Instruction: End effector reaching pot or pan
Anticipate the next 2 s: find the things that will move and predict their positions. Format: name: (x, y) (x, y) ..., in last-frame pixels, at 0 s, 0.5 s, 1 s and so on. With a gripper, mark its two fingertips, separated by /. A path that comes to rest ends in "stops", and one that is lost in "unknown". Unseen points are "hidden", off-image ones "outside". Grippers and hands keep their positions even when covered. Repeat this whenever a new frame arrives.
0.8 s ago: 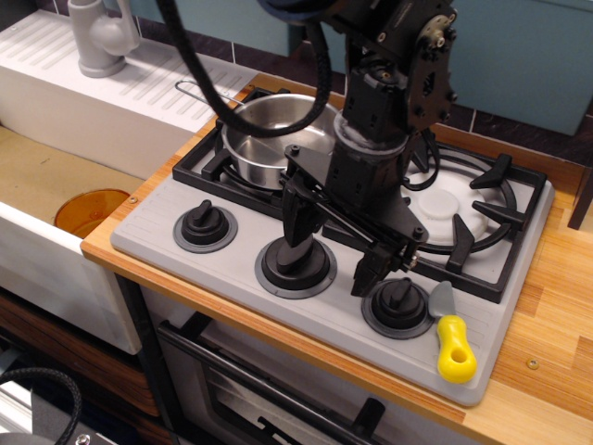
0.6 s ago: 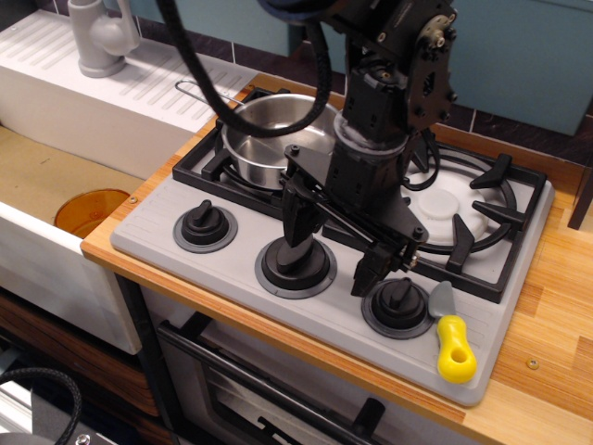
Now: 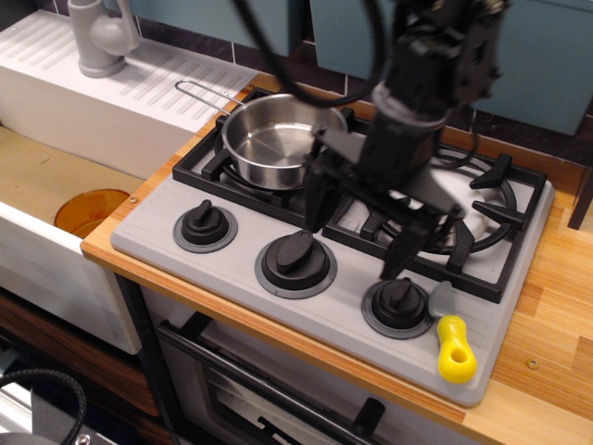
black robot gripper: (310, 232)/(385, 279) (346, 199)/(421, 244) (366, 176)/(440, 219) (356, 170)/(426, 213) (347, 168)/(415, 211)

